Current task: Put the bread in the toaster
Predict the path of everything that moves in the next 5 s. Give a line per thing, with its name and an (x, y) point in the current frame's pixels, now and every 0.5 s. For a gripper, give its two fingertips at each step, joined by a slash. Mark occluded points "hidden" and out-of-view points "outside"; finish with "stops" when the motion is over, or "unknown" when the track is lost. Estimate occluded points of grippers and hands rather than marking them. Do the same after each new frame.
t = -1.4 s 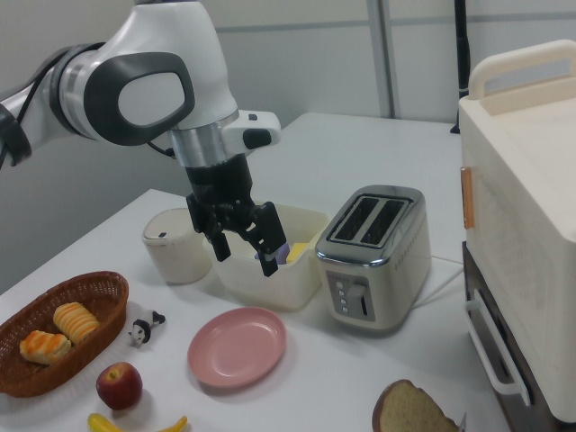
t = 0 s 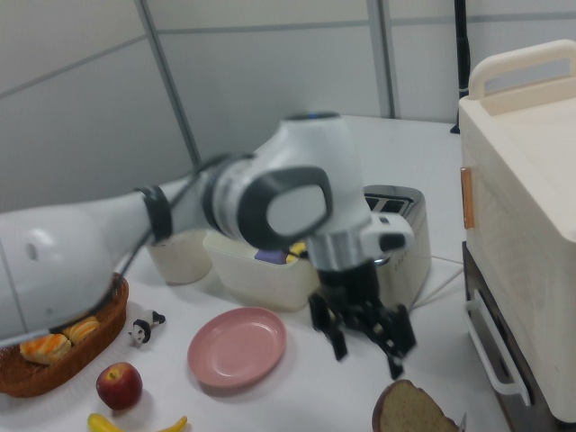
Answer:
slice of brown bread: (414, 420) (418, 421) (421, 422) (434, 407) (396, 309) (370, 250) (347, 205) (342, 194) (342, 196) (347, 204) (352, 212)
gripper: (394, 373)/(343, 356) (420, 415)/(368, 399) (420, 426)/(394, 419) (428, 414)/(420, 412) (393, 307)/(386, 306) (353, 207)/(347, 207) (333, 193)/(328, 192) (327, 203)/(321, 203) (330, 200)/(325, 199) (334, 203)/(329, 202) (336, 213)/(328, 212)

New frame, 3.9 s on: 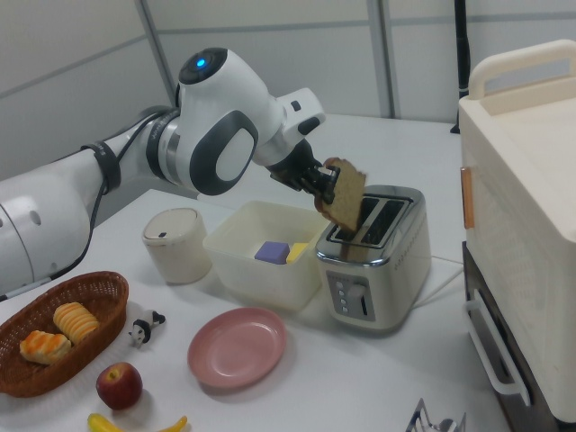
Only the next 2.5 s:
slice of brown bread: (341, 194) (346, 202) (351, 210) (356, 218) (359, 220) (362, 222)
gripper: (331, 199)/(326, 199) (333, 200)/(328, 199) (336, 213)/(329, 212) (349, 214)/(316, 210) (333, 227)/(293, 223) (266, 252)/(224, 245)

